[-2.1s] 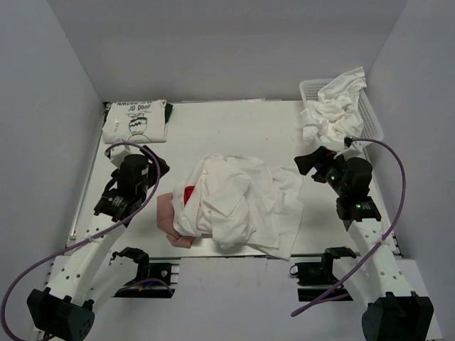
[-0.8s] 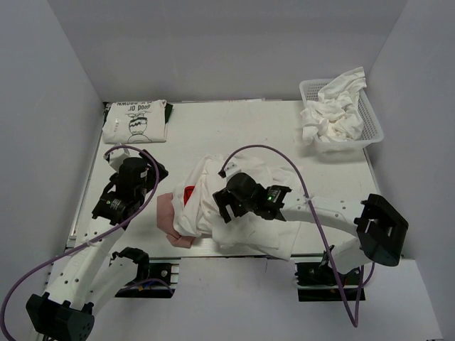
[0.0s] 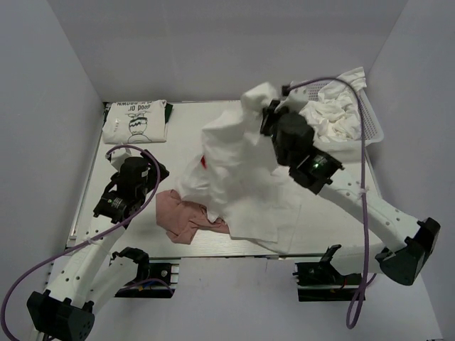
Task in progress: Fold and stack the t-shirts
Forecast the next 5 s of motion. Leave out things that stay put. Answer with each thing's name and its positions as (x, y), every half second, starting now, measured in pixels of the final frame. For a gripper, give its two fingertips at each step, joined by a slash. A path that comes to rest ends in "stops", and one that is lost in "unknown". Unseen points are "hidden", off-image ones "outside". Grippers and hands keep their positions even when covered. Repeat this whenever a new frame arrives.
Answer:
white t-shirt with red print: (229, 151) (329, 61) (342, 90) (332, 104) (332, 104) (332, 104) (332, 104) (332, 104) hidden hidden hidden
white t-shirt with dark print: (252, 199) (252, 199) (252, 199) (252, 199) (252, 199) (252, 194) (263, 156) (313, 96) (330, 106) (327, 111) (329, 110)
dusty pink t-shirt: (212, 205) (212, 205) (212, 205) (212, 205) (212, 205) (213, 204) (216, 197) stops
robot's left gripper: (143, 181)/(163, 166) (141, 181)/(161, 166) (141, 184)/(162, 168) (148, 182)/(169, 168) (150, 182)/(171, 168) (150, 182)/(171, 169) (149, 181)/(169, 167) (150, 183)/(171, 169) (156, 190)/(177, 178) (158, 211)/(178, 198) (156, 216)/(175, 201)
robot's right gripper: (267, 108)/(269, 108) outside (337, 72)/(358, 75) (290, 87)/(316, 84) (226, 171)/(244, 164) (230, 165)/(230, 165) (268, 74)/(268, 74) outside (350, 50)/(350, 50) (328, 82)/(351, 87) (235, 115)/(255, 108)

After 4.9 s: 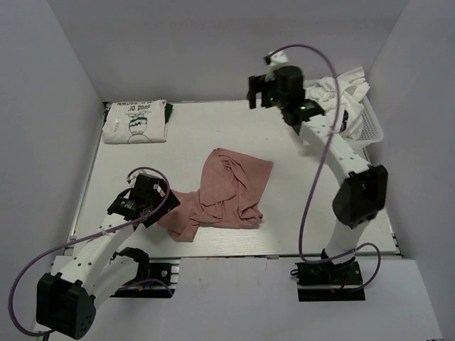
dusty pink t-shirt: (217, 197) (217, 197) (217, 197) (212, 180) (217, 160) (217, 181) (221, 201) (225, 205) stops
robot's left gripper: (159, 217)/(178, 203) (147, 214)/(166, 198) (155, 205)/(170, 193) (165, 176)/(165, 176) (126, 132)/(126, 132) (105, 126)/(105, 126) (150, 172)/(171, 160) (141, 222)/(158, 205) (144, 216)/(152, 206) (154, 204)/(154, 204) (151, 195)/(151, 195)
robot's right gripper: (249, 94)/(271, 89) (208, 144)/(225, 136) (212, 155)/(221, 150) (233, 145)/(233, 144) (308, 102)/(308, 102) (357, 105)/(357, 105) (292, 159)/(314, 161) (280, 174)/(301, 180) (276, 176)/(297, 183) (273, 192)/(293, 198) (276, 203)/(278, 204)

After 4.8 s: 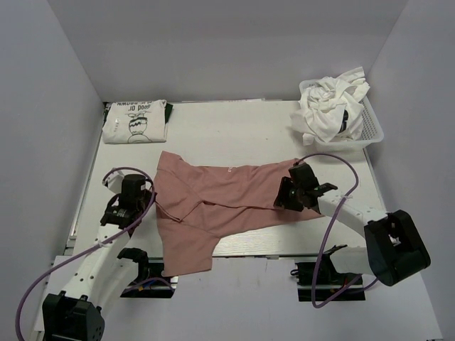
dusty pink t-shirt: (225, 205) (225, 204) (235, 185) (232, 167) (204, 190) (231, 206) (232, 195) (232, 195) (231, 195) (228, 196) (226, 197)
robot's left gripper: (151, 194)/(151, 194) (152, 191)/(152, 191) (132, 136)/(132, 136) (45, 110)/(45, 110) (13, 93)/(13, 93) (162, 110)/(168, 108) (158, 118)/(179, 109) (167, 188)/(187, 178) (161, 194)/(180, 182) (144, 203)/(163, 189) (148, 197)/(169, 186)
robot's right gripper: (275, 203)/(285, 206) (280, 199)/(280, 199) (307, 137)/(307, 137) (362, 116)/(362, 116) (360, 123)/(360, 123) (285, 136)/(289, 137) (275, 141)/(296, 144) (264, 145)/(284, 144) (273, 139)/(284, 139) (290, 133)/(290, 133) (285, 115)/(296, 113)

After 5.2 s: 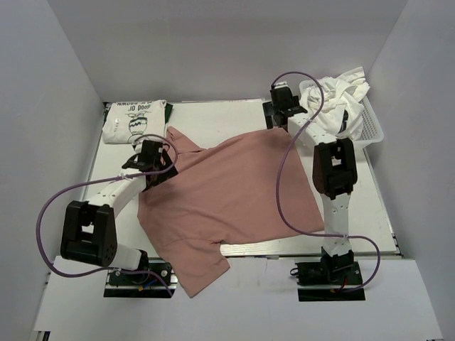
dusty pink t-shirt: (226, 197) (226, 197) (226, 181) (225, 177) (225, 177) (225, 177) (226, 177) (226, 176) (227, 175) (227, 166) (227, 158)
robot's left gripper: (151, 184)/(172, 174) (164, 158)/(183, 149) (183, 125)/(201, 117) (178, 129)/(198, 122) (152, 217)/(171, 201) (158, 253)/(175, 237) (172, 245)/(172, 245) (173, 239)/(173, 239) (178, 224)/(178, 224) (187, 182)/(187, 182) (183, 142)/(183, 141)
robot's right gripper: (274, 122)/(294, 118) (268, 168)/(288, 170) (276, 167)/(295, 173) (275, 160)/(296, 165) (285, 178)/(305, 187) (288, 182)/(307, 192) (288, 189)/(308, 200) (289, 222)/(308, 234) (297, 225)/(297, 225) (292, 198)/(292, 198) (298, 169)/(299, 169)

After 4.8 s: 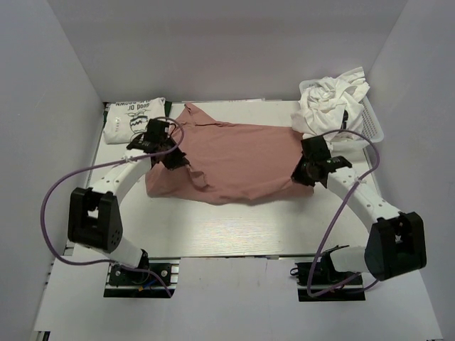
dusty pink t-shirt: (227, 159) (227, 156) (227, 154) (225, 154) (224, 156) (227, 181) (227, 190) stops
robot's left gripper: (187, 162)/(187, 162) (174, 144)/(189, 130) (170, 169)/(187, 156) (163, 174)/(181, 162) (162, 176)/(181, 164) (159, 215)/(178, 200) (178, 206)/(195, 193) (193, 183)/(209, 172) (188, 141)/(207, 130) (171, 146)/(190, 138) (178, 137)/(183, 134)
robot's right gripper: (295, 178)/(295, 178) (292, 159)/(311, 168) (276, 169)/(296, 174) (281, 145)/(300, 154) (267, 169)/(287, 174) (277, 199)/(297, 206) (275, 198)/(295, 202) (274, 197)/(294, 202) (279, 183)/(301, 189) (282, 179)/(304, 184) (286, 178)/(308, 184)

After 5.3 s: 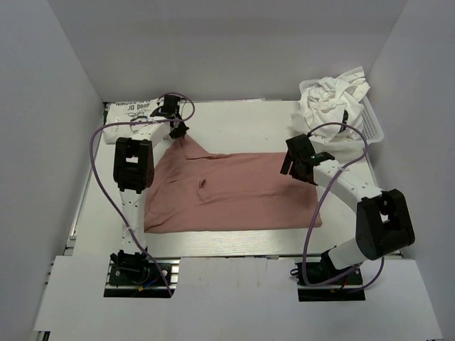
dusty pink t-shirt: (227, 190) (227, 190) (227, 190) (228, 191) (229, 195) (230, 199) (230, 201) (231, 198) (237, 180) (222, 178) (221, 176)
robot's left gripper: (183, 134)/(183, 134) (181, 138)/(181, 138) (178, 138)/(178, 138) (174, 150)/(174, 150) (167, 158)/(167, 158) (168, 214)/(172, 211) (162, 208)/(179, 193) (179, 188)/(195, 175) (212, 127)/(227, 118) (230, 119)/(243, 111) (222, 119)/(238, 111)
robot's right gripper: (289, 171)/(311, 178) (286, 144)/(304, 153) (291, 152)/(304, 158) (299, 159)/(299, 159) (303, 154)/(303, 154) (307, 169)/(307, 169) (303, 178)/(322, 187) (277, 173)/(297, 180) (253, 209)/(273, 210) (220, 249)/(235, 235) (217, 231)/(232, 216)

